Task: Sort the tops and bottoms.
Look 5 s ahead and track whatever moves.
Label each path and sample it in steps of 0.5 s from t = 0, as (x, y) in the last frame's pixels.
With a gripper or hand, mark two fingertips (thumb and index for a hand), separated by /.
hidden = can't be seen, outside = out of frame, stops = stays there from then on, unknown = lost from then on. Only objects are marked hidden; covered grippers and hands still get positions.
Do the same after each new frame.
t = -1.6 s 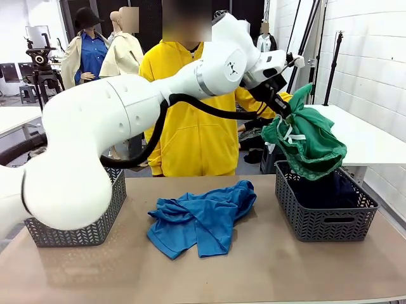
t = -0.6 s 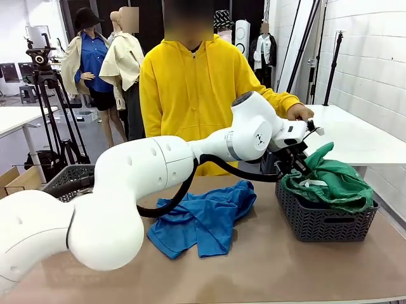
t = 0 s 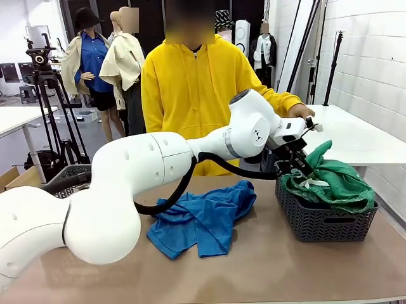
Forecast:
hand on the right: (303, 129)/(313, 133) (303, 129)/(313, 133) (302, 130)/(313, 133) (302, 131)/(313, 133) (302, 132)/(312, 135) (302, 133)/(312, 135) (300, 132)/(310, 135) (296, 133)/(306, 137) (277, 150)/(285, 155) (244, 175)/(249, 182) (237, 180)/(241, 187)
robot's left gripper: (315, 179)/(310, 174) (316, 178)/(305, 167) (312, 162)/(300, 150) (262, 132)/(252, 120) (213, 116)/(197, 108) (167, 107)/(145, 101) (138, 114)/(113, 118) (136, 116)/(111, 117) (22, 131)/outside (5, 152)/outside (7, 153)/outside

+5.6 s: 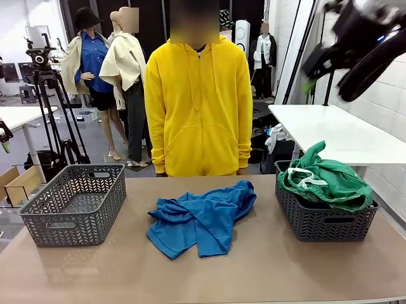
blue T-shirt: (202, 219) (202, 219) (202, 219) (202, 219) (202, 219) (202, 219) (202, 219) (202, 219) (202, 219) (201, 218) (207, 204)
robot's right gripper: (335, 94)/(302, 95) (285, 162)/(256, 171) (289, 149)/(260, 156) (264, 174)/(238, 180) (245, 199)/(220, 206) (242, 208)/(217, 215) (236, 208)/(212, 212) (229, 211)/(212, 214) (222, 213)/(218, 214) (219, 211)/(216, 212) (220, 163)/(218, 164)

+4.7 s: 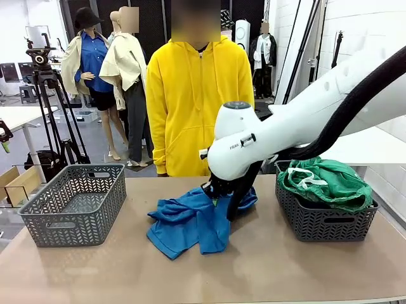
blue T-shirt: (201, 218) (211, 195) (207, 116) (214, 109) (210, 108) (211, 103) (211, 106) (211, 108) (206, 106) (169, 100) (120, 106)
hand on the left: (168, 183)/(164, 191) (169, 183)/(164, 191) (169, 183)/(164, 191) (152, 180)/(142, 178) (98, 145)/(85, 146) (88, 136)/(76, 141) (89, 137)/(78, 145) (89, 139)/(80, 148) (91, 139)/(83, 149) (95, 137)/(86, 146) (97, 133)/(87, 142)
robot's right gripper: (218, 202)/(216, 203) (219, 130)/(217, 131) (220, 65)/(217, 66) (222, 41)/(219, 42) (220, 43)/(218, 44) (220, 43)/(218, 44) (220, 43)/(218, 44) (220, 43)/(218, 44) (219, 45)/(216, 45) (168, 36)/(165, 37) (128, 36)/(125, 36)

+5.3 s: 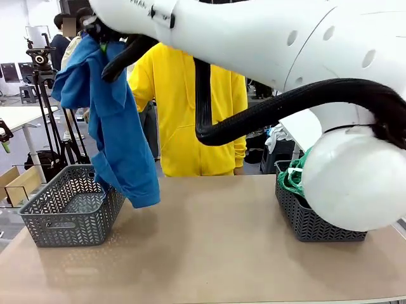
blue T-shirt: (109, 120) (109, 119) (106, 128) (90, 124) (73, 125) (63, 163) (72, 188) (75, 200) stops
robot's right gripper: (109, 48)/(106, 48) (108, 57)/(104, 57) (106, 59)/(103, 59) (95, 66)/(91, 67) (73, 41)/(69, 41) (54, 100)/(51, 100) (73, 147)/(69, 147) (76, 180)/(73, 181) (82, 189)/(78, 190) (90, 182)/(72, 187) (106, 162)/(76, 169)

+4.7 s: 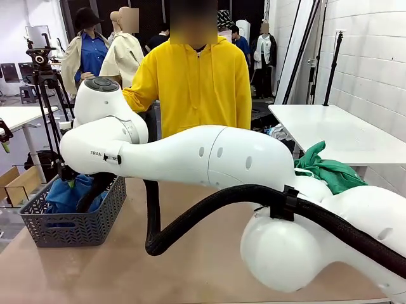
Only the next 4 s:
hand on the left: (101, 129)/(93, 139) (103, 128)/(94, 137) (106, 127)/(98, 135) (122, 137)/(114, 144) (158, 177)/(150, 183) (163, 180)/(157, 187) (166, 182)/(161, 190) stops
robot's left gripper: (6, 152)/outside (6, 152)/outside (6, 152)/outside (6, 152)/outside (28, 134)/outside (115, 135)/(87, 143) (140, 154)/(113, 156) (136, 158)/(110, 159) (137, 158)/(110, 159)
robot's right gripper: (95, 177)/(72, 183) (115, 150)/(86, 158) (150, 113)/(123, 122) (151, 111)/(123, 119) (174, 106)/(147, 116) (221, 77)/(191, 85) (229, 92)/(197, 100) (237, 137)/(204, 140) (237, 128)/(204, 132)

